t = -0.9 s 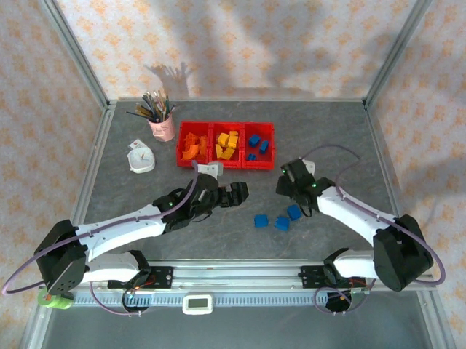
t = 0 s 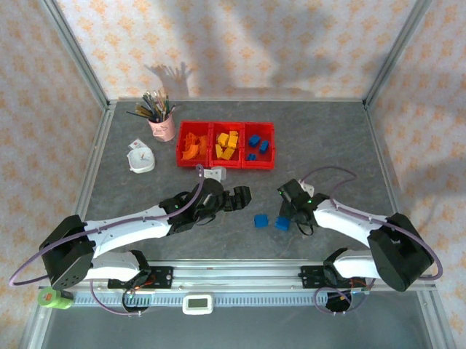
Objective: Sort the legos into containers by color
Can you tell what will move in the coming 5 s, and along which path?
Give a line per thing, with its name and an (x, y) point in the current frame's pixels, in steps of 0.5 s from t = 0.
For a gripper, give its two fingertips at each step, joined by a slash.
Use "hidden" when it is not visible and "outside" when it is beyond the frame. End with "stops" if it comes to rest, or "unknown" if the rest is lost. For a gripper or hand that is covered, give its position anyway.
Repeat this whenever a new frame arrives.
robot's left gripper: (226, 193)/(248, 191) (225, 192)/(247, 190) (219, 172)/(242, 169) (205, 165)/(228, 159) (205, 165)/(228, 159) (213, 174)/(236, 170) (222, 191)/(245, 190) (222, 192)/(245, 191) (222, 192)/(245, 191) (218, 180)/(242, 178) (200, 163)/(224, 157)
robot's right gripper: (287, 210)/(300, 214) (286, 205)/(296, 207) (266, 163)/(276, 165) (253, 140)/(263, 141) (252, 135)/(268, 137) (274, 169)/(293, 173) (278, 204)/(298, 209) (276, 217)/(293, 223) (278, 218)/(288, 221) (270, 175)/(280, 177) (255, 140)/(264, 141)

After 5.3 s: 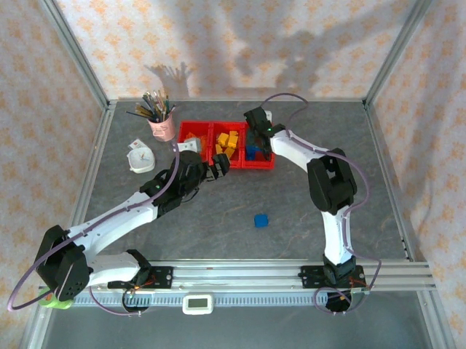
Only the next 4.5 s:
blue lego brick: (261, 220) (261, 220) (261, 220) (261, 220) hidden hidden hidden (250, 134) stops
robot's left gripper: (200, 163)/(224, 157) (201, 163)/(224, 157) (203, 181)/(226, 177) (205, 200)/(227, 196) (203, 199)/(225, 194) (203, 190)/(226, 185) (192, 163)/(215, 155) (189, 157)/(211, 148) (150, 151)/(173, 138) (121, 176)/(145, 164)
robot's right gripper: (252, 138)/(265, 139) (253, 137)/(270, 138) (253, 185)/(274, 183) (255, 219)/(275, 218) (255, 219)/(267, 218) (253, 194)/(263, 194) (252, 136)/(262, 137) (247, 125)/(263, 126) (289, 125)/(315, 133) (330, 165)/(353, 177)

